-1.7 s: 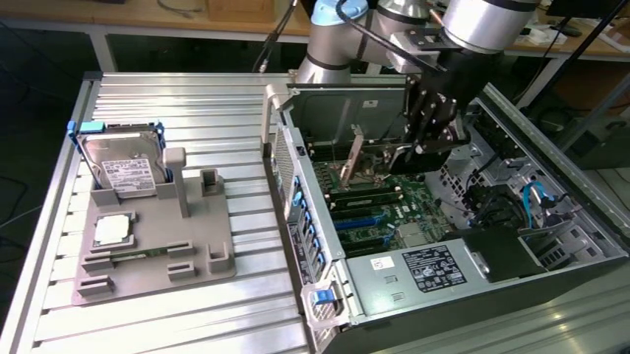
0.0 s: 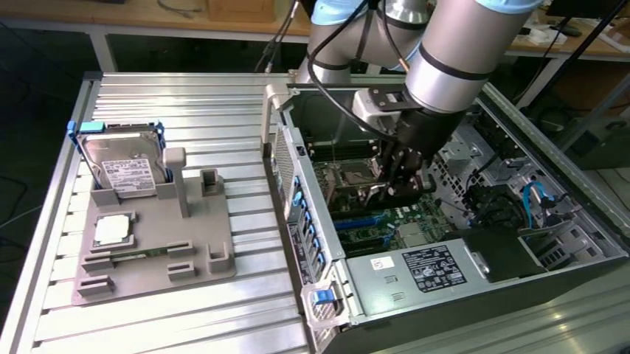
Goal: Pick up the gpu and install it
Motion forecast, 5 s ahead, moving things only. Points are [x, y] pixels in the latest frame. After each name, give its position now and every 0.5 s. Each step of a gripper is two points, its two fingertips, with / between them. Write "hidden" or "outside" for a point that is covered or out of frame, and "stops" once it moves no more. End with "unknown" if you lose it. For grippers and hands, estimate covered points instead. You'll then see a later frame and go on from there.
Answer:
graphics card: [375, 196] [373, 198] [371, 200] [369, 202] [368, 203] stops
gripper: [382, 188]/[386, 197] [381, 190]/[385, 199] [379, 193]/[383, 202] [378, 194]/[382, 203] [375, 196]/[379, 205] [374, 198]/[378, 206] stops

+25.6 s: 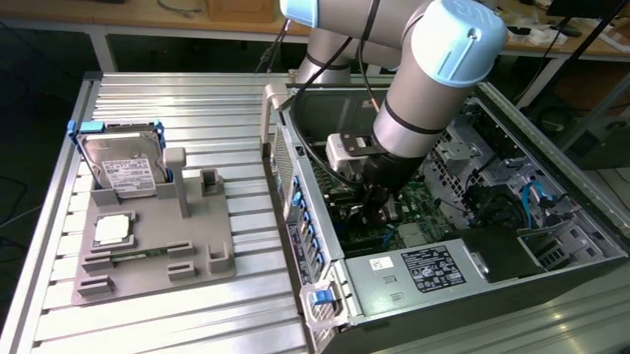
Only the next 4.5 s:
gripper: [355, 207]/[361, 223] [357, 204]/[363, 220] [360, 200]/[366, 216] [361, 198]/[368, 214] [363, 199]/[368, 211] [366, 203]/[366, 205] stops

